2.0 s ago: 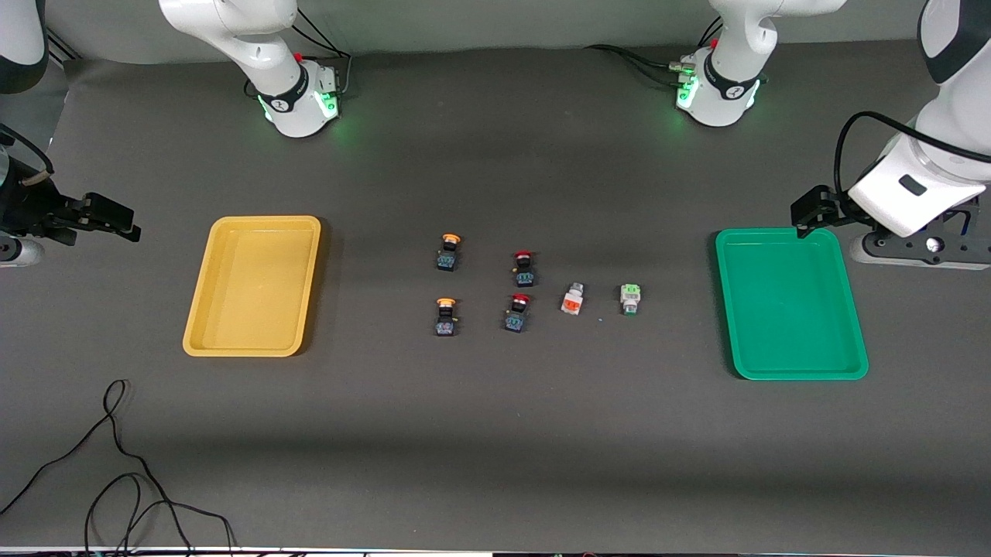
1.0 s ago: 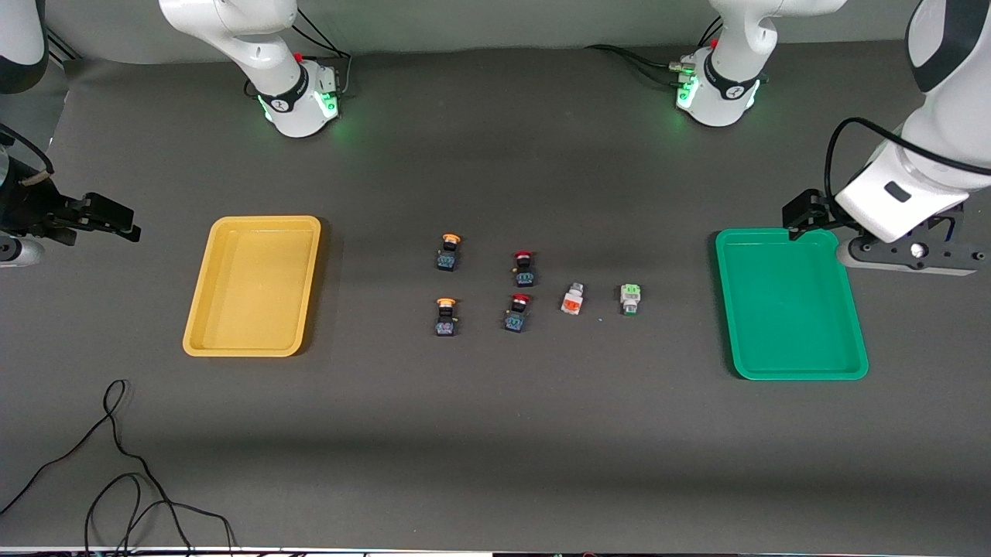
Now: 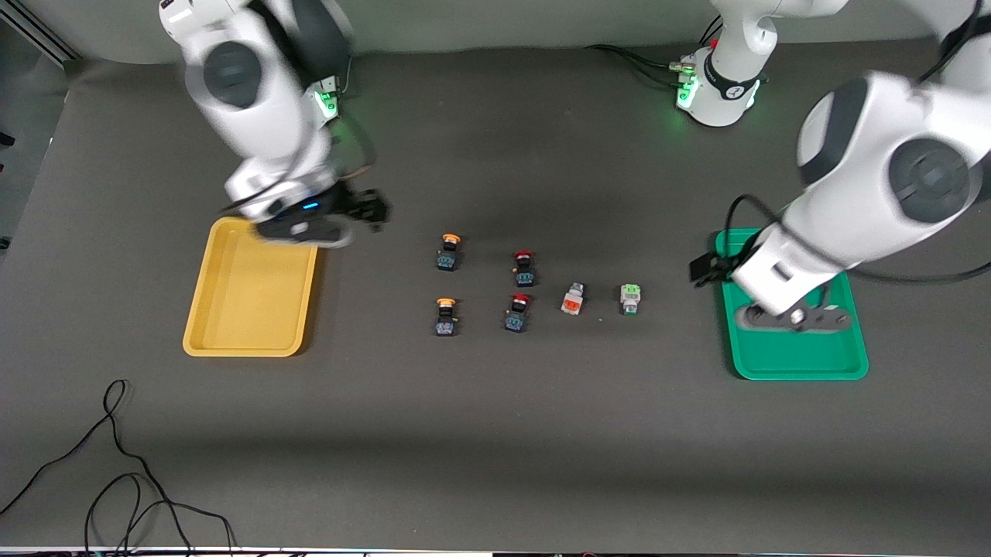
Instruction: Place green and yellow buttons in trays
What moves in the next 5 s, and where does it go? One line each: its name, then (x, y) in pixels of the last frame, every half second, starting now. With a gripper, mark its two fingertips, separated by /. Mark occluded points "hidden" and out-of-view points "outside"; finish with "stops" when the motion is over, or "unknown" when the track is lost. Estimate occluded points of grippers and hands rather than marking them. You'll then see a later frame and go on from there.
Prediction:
yellow-capped black button: (449, 252) (449, 252) (449, 252) (452, 252) hidden hidden (195, 277) (202, 280) (214, 286) (225, 291) hidden
white and green button: (630, 299) (630, 299) (630, 299) hidden hidden hidden (847, 288) (840, 291) (828, 297) (815, 302) hidden
robot's left gripper: (699, 282)/(755, 284) (624, 310)/(671, 311) (615, 311)/(655, 312) (604, 296)/(641, 297) (617, 297)/(636, 298) (653, 285)/(673, 285) (796, 273)/(820, 272) (831, 290)/(852, 291) (811, 299)/(829, 300) (802, 301)/(824, 303) (803, 296)/(844, 302)
robot's right gripper: (324, 225)/(375, 228) (422, 200)/(468, 206) (426, 251)/(465, 256) (436, 269)/(462, 273) (439, 268)/(456, 270) (395, 265)/(415, 267) (243, 307)/(264, 304) (197, 305)/(214, 303) (217, 306)/(233, 304) (192, 325)/(230, 317) (162, 335)/(211, 327)

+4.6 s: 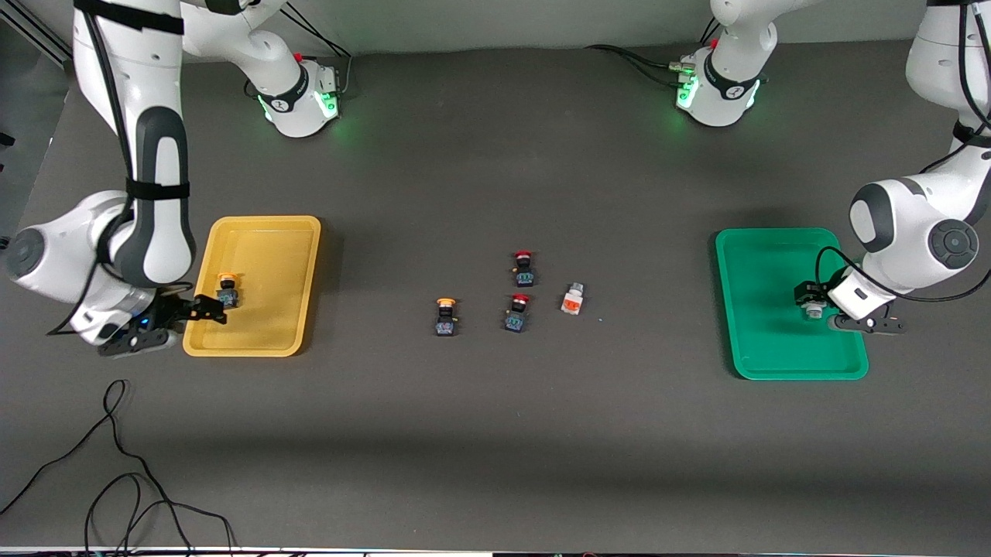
yellow-capped black button: (446, 317) (446, 317) (446, 317) (446, 317) (446, 317) (446, 317) (393, 309) (338, 301) (282, 293) (225, 290) (234, 291)
white and orange button: (573, 299) (573, 299) (573, 299) (573, 299) hidden hidden hidden hidden (823, 281) (767, 290) (761, 291)
robot's left gripper: (799, 302)/(829, 304) (801, 293)/(845, 299) (685, 300)/(729, 299) (579, 310)/(621, 310) (552, 304)/(591, 308) (560, 301)/(594, 309) (595, 305)/(613, 308) (759, 282)/(783, 284) (808, 296)/(829, 297) (754, 300)/(772, 300) (747, 298)/(765, 298)
robot's right gripper: (183, 328)/(223, 319) (175, 335)/(224, 328) (333, 320)/(380, 319) (405, 309)/(449, 313) (420, 321)/(460, 324) (429, 324)/(449, 326) (426, 318)/(445, 320) (385, 291)/(407, 292) (262, 298)/(284, 294) (202, 294)/(221, 290) (245, 290)/(261, 286)

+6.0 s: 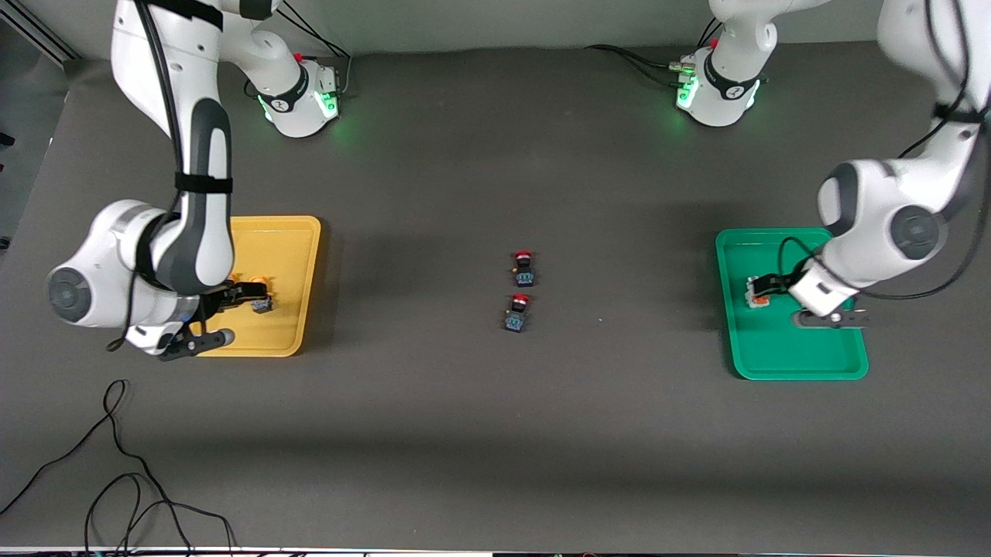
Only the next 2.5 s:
robot's left gripper: (761, 293)/(805, 293) (853, 233)/(917, 230) (853, 214)/(921, 214) (852, 215)/(919, 216) (835, 219)/(904, 220) (818, 208)/(886, 212)
robot's right gripper: (221, 306)/(260, 295) (193, 304)/(242, 291) (174, 279)/(231, 270) (132, 269)/(190, 264) (86, 248)/(141, 244) (77, 234)/(134, 231)

